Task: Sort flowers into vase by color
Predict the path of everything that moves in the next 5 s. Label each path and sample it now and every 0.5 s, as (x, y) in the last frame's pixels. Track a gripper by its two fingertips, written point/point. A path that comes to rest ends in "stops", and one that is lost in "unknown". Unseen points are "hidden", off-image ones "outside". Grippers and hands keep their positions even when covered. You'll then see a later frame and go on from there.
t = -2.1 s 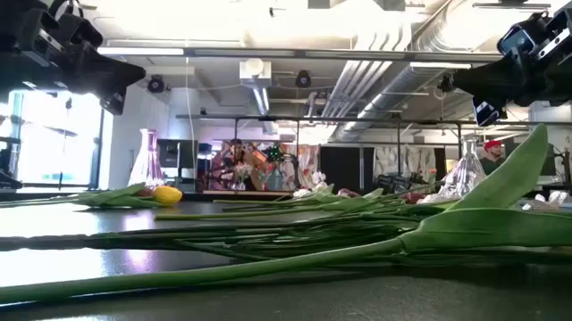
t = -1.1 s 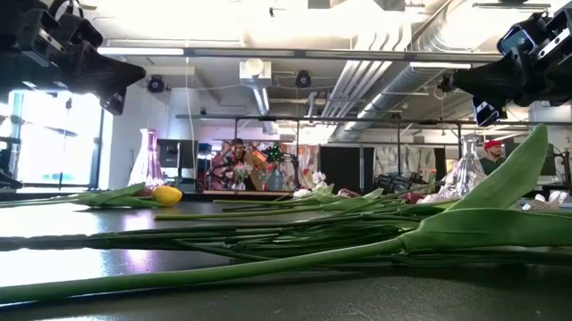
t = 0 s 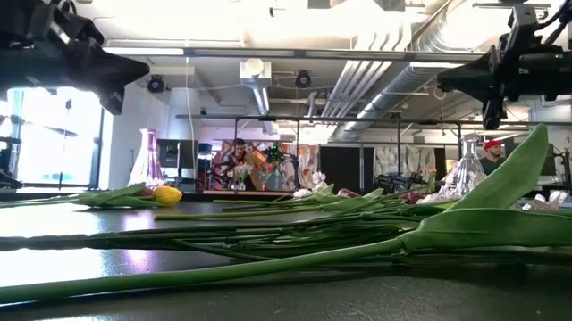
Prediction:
left gripper: (149, 68)/(147, 70) (155, 56)/(153, 59) (182, 70)/(181, 74) (256, 111)/(248, 119) (292, 161)/(279, 166) (300, 182)/(290, 185) (300, 122)/(290, 128) (279, 68)/(270, 77) (253, 39)/(246, 50) (242, 70)/(236, 78) (240, 76)/(233, 82)
right gripper: (437, 77)/(438, 81) (430, 95)/(431, 100) (433, 114)/(433, 119) (433, 117)/(433, 124) (433, 129)/(434, 137) (433, 143)/(435, 152) (432, 147)/(435, 158) (417, 129)/(423, 138) (403, 138)/(417, 146) (407, 175)/(424, 180) (393, 192)/(410, 196)

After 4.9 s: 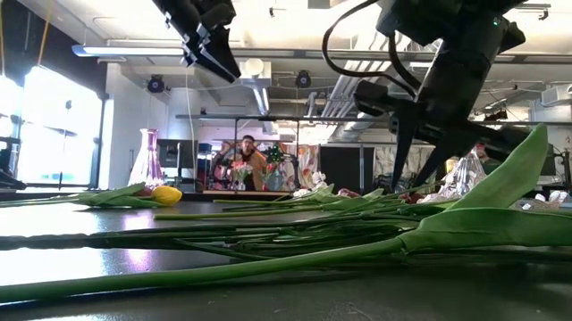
left gripper: (240, 76)/(233, 82) (240, 76)/(231, 82) (258, 55)/(249, 63) (260, 57)/(254, 65) (260, 69)/(256, 79) (253, 70)/(253, 83) (245, 77)/(245, 89) (251, 71)/(250, 85) (248, 73)/(246, 88) (253, 64)/(251, 80) (258, 61)/(255, 77)
right gripper: (392, 191)/(409, 195) (396, 198)/(410, 198) (416, 196)/(425, 198) (450, 179)/(463, 180) (502, 147)/(522, 150) (505, 93)/(532, 96) outside outside outside outside outside

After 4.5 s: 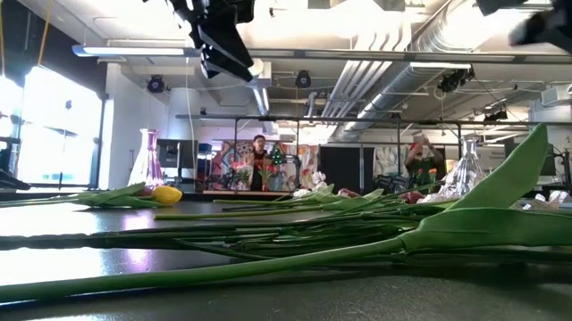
white flower bunch with thin grassy leaves: hidden hidden hidden hidden hidden hidden (506, 56) (409, 75) (395, 73) (400, 66) (401, 70)
left gripper: (253, 64)/(251, 80) (258, 61)/(255, 77) (263, 59)/(258, 74) (263, 56)/(259, 72) (263, 54)/(260, 70) (263, 44)/(260, 59) (269, 11)/(261, 21) (309, 17)/(281, 29) (317, 10)/(318, 39) (314, 32)/(313, 48) (308, 27)/(308, 50)
right gripper: outside outside outside outside outside outside (461, 32)/(467, 33) (381, 61)/(386, 62) (367, 60)/(372, 61) stops

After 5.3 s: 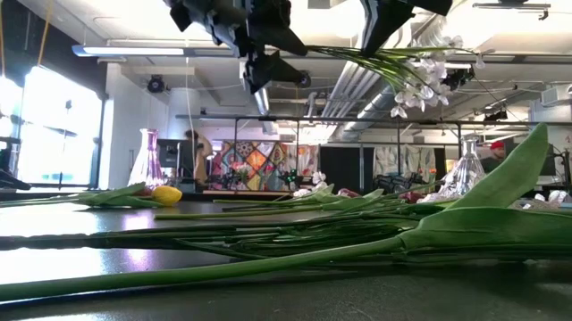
white flower bunch with thin grassy leaves: (402, 71) (412, 61) (423, 51) (429, 45) hidden hidden hidden hidden hidden (435, 9) (449, 9)
left gripper: (307, 53)/(306, 78) (315, 43)/(314, 60) (323, 33)/(322, 42) (328, 28)/(327, 31) outside outside outside outside (321, 13)/(317, 23) (280, 27)/(277, 38) (263, 32)/(259, 44)
right gripper: (363, 56)/(367, 57) outside outside outside outside outside outside outside outside (438, 44)/(442, 45) (448, 55)/(453, 56)

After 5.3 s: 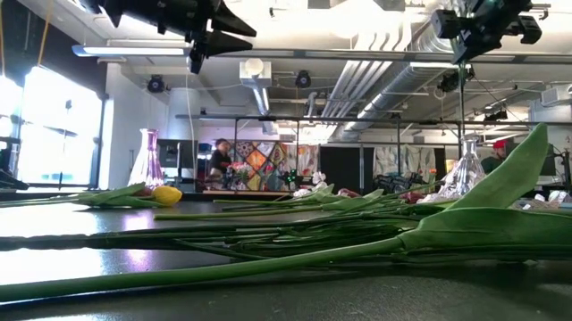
white flower bunch with thin grassy leaves: (459, 9) (468, 16) (480, 5) (466, 17) (458, 36) (464, 87) (466, 99) stops
left gripper: (256, 34)/(253, 46) (258, 40)/(255, 52) (267, 52)/(263, 64) (271, 57)/(268, 68) (271, 60)/(266, 73) (269, 64)/(265, 76) (263, 79)/(258, 90) (259, 101)/(253, 111) (265, 130)/(258, 138) (272, 159)/(264, 165) (285, 187)/(270, 188)
right gripper: (454, 62)/(459, 63) (463, 68)/(470, 68) (473, 51)/(480, 51) (463, 69)/(469, 69) (455, 85)/(462, 85) (463, 105)/(477, 106) (465, 96)/(480, 100) (463, 56)/(475, 65) (437, 35)/(446, 45) (414, 16)/(420, 29) (416, 19)/(423, 31)

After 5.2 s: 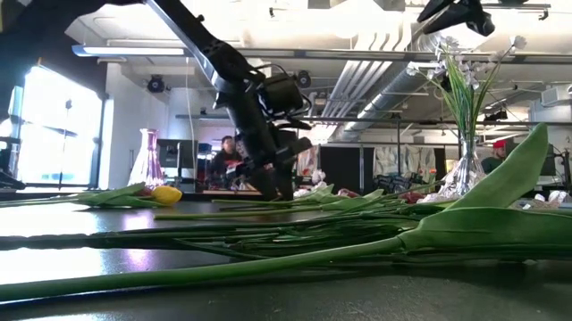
white flower sprig with green stem: (299, 193) (302, 188) (333, 70) (326, 23) (326, 4) (350, 3) (405, 11) (443, 11) (467, 6) (492, 8) (513, 18)
left gripper: (290, 200)/(273, 199) (286, 192)/(282, 193) (310, 73)/(307, 76) (328, 21)/(326, 22) (339, 0)/(337, 0) (340, 3)/(338, 5) (339, 7)/(334, 16) (337, 12)/(331, 26) (335, 16)/(330, 30) stops
right gripper: (417, 21)/(424, 32) (419, 23)/(426, 36) (417, 6)/(422, 15) outside outside (366, 0)/(374, 0) (399, 16)/(405, 18) outside outside outside (507, 33)/(513, 33)

